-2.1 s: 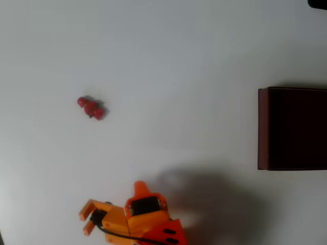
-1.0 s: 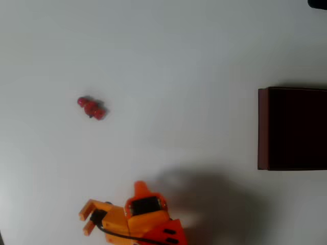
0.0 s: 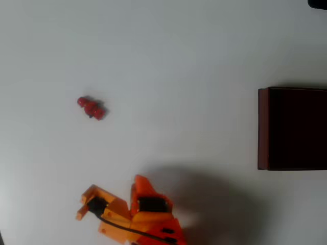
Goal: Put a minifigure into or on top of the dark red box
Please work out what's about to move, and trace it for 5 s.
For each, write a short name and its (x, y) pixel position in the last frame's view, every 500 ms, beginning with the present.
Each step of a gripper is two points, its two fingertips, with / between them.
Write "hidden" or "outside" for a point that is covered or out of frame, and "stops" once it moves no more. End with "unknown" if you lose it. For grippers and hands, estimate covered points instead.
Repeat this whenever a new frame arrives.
gripper: (136, 186)/(137, 180) (134, 188)/(142, 178) (134, 184)/(143, 169) (128, 169)/(138, 153) (112, 154)/(123, 137) (104, 141)/(114, 123) (88, 129)/(97, 111) (85, 123)/(94, 106) (83, 117)/(92, 100) (84, 116)/(92, 99) (86, 111)/(95, 94)

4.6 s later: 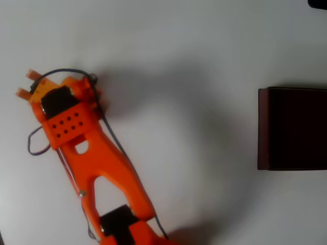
gripper: (82, 114)/(91, 97) (88, 112)/(97, 96) (88, 111)/(97, 95) (83, 113)/(91, 98) (86, 113)/(91, 105) (83, 112)/(90, 99) (98, 112)/(106, 99) (104, 119)/(113, 106) (112, 123)/(121, 111) (110, 126)/(117, 118) (110, 127)/(112, 124)

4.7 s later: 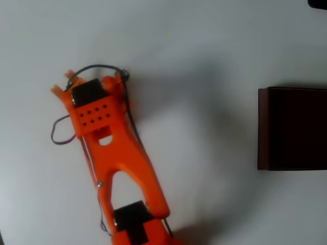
gripper: (110, 127)/(114, 122) (110, 127)/(114, 122) (117, 145)/(125, 130) (133, 161)/(142, 147) (138, 152)/(146, 137) (140, 154)/(148, 140) (138, 157)/(146, 143) (136, 158)/(144, 145) (137, 157)/(143, 148) (137, 157)/(141, 151) (141, 158)/(144, 153)

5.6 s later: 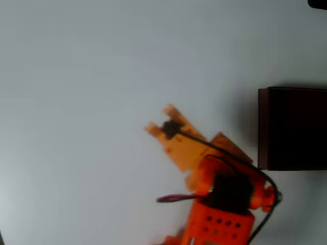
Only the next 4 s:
gripper: (206, 158)/(211, 153) (273, 154)/(279, 151) (301, 140)/(307, 137) (294, 143)/(303, 137) (233, 157)/(242, 148) (159, 173)/(163, 163) (142, 181)/(143, 173) (142, 184)/(142, 183) (140, 185)/(140, 185)

